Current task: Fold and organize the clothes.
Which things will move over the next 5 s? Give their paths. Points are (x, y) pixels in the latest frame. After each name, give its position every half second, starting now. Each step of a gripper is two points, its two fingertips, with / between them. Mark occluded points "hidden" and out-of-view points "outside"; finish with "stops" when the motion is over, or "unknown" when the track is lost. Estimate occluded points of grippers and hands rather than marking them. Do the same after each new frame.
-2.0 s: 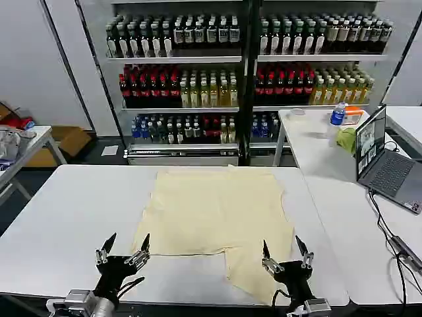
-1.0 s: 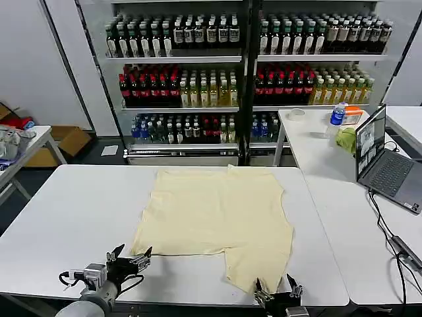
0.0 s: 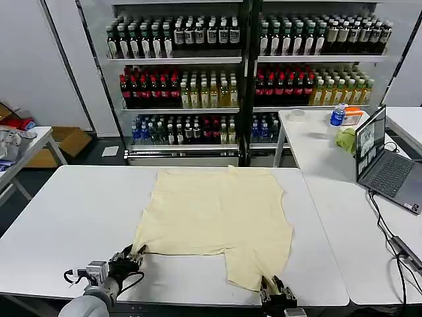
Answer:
pale yellow T-shirt: (219, 219) (218, 221) (218, 222) (216, 219) (215, 214) stops
robot's left gripper: (140, 252)/(141, 252) (141, 254)/(142, 254) (137, 252)/(137, 252) (126, 245)/(127, 245) (133, 237)/(133, 237) (141, 233)/(142, 233) (134, 226)/(156, 231) (133, 229)/(155, 232) (129, 236)/(151, 238) (142, 236)/(142, 236) (143, 237)/(143, 237)
robot's right gripper: (272, 278)/(272, 278) (273, 274)/(273, 274) (286, 264)/(286, 264) (293, 246)/(293, 246) (286, 223)/(286, 223) (276, 209)/(276, 209) (259, 217)/(281, 210) (263, 224)/(285, 217) (276, 237)/(300, 234) (285, 245)/(285, 245) (285, 247)/(285, 247)

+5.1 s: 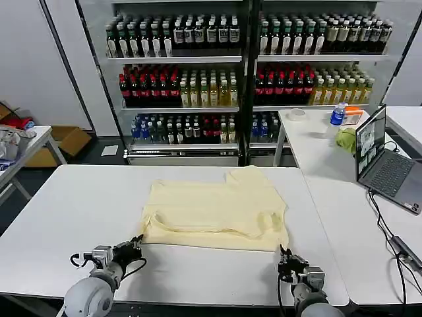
pale yellow T-shirt: (216, 213) (218, 223) (219, 231) (219, 239) (220, 243) stops
robot's left gripper: (143, 237)/(143, 237) (140, 243)/(140, 243) (138, 261)/(138, 261) (122, 266)/(147, 267) (113, 245)/(137, 247) (123, 221)/(145, 223) (135, 211)/(156, 213) (146, 204)/(165, 206) (158, 205)/(158, 205) (159, 207)/(159, 207) (155, 203)/(155, 203)
robot's right gripper: (285, 248)/(285, 248) (290, 253)/(290, 253) (301, 264)/(301, 264) (296, 266)/(322, 258) (290, 233)/(315, 227) (270, 201)/(292, 198) (260, 190)/(279, 187) (257, 184)/(275, 183) (259, 187)/(259, 187) (258, 188)/(258, 188) (260, 182)/(260, 182)

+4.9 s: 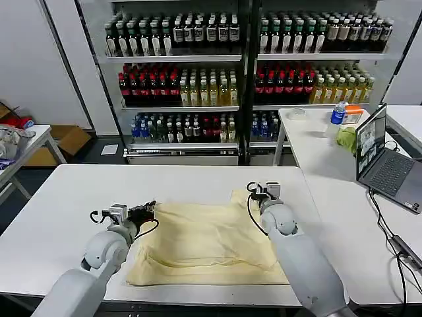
pale yellow T-shirt: (216, 242) (218, 242) (218, 247) (219, 252) (220, 258) (220, 258) (220, 258) (207, 256) (175, 252) (169, 251) (180, 252)
robot's left gripper: (155, 203)/(156, 203) (152, 205)/(152, 205) (151, 217)/(152, 217) (150, 235)/(151, 235) (136, 245)/(158, 247) (129, 252)/(152, 251) (149, 255)/(149, 255) (147, 255)/(147, 255) (111, 241)/(112, 241) (91, 223)/(91, 223) (139, 220)/(139, 220)
robot's right gripper: (260, 184)/(260, 184) (266, 181)/(266, 181) (284, 195)/(284, 195) (291, 219)/(291, 219) (279, 234)/(303, 232) (285, 239)/(310, 236) (286, 239)/(311, 236) (285, 238)/(310, 234) (285, 235)/(310, 232) stops

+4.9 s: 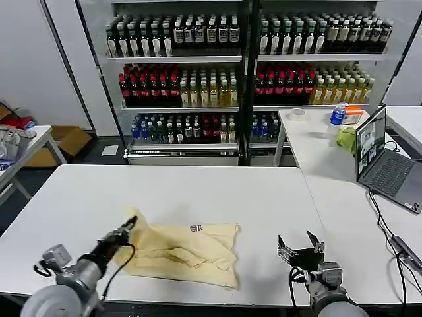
pale yellow T-shirt: (179, 252) (187, 252) (195, 253) (195, 254) (195, 254) (195, 254) (195, 254) (196, 254) (181, 251) (124, 239) (94, 233)
robot's left gripper: (129, 219)/(129, 219) (174, 222)/(174, 222) (199, 233)/(216, 226) (203, 231)/(220, 224) (155, 241)/(174, 234) (141, 248)/(161, 242) (155, 247)/(170, 242) (168, 244)/(168, 244) (164, 238)/(164, 238) (104, 222)/(104, 222) (48, 187)/(48, 187)
robot's right gripper: (283, 234)/(308, 230) (284, 231)/(308, 228) (284, 230)/(308, 226) (283, 229)/(307, 226) (284, 229)/(308, 226) (285, 230)/(310, 226) (286, 230)/(311, 227) (286, 229)/(311, 226) (287, 228)/(312, 225) (285, 223)/(310, 221) (285, 222)/(310, 220)

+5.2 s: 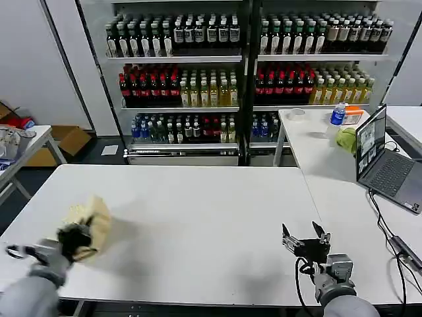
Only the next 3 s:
pale yellow T-shirt: (82, 231) (120, 235) (165, 232) (194, 230) stops
robot's left gripper: (75, 206)/(75, 206) (145, 232)/(145, 232) (195, 230)/(195, 230) (221, 215)/(243, 219) (194, 203)/(217, 205) (133, 210)/(159, 211) (115, 214)/(142, 216)
robot's right gripper: (287, 222)/(312, 220) (288, 224)/(314, 222) (290, 222)/(316, 220) (290, 218)/(315, 216) (283, 214)/(308, 211) (278, 211)/(304, 208) (277, 209)/(303, 206)

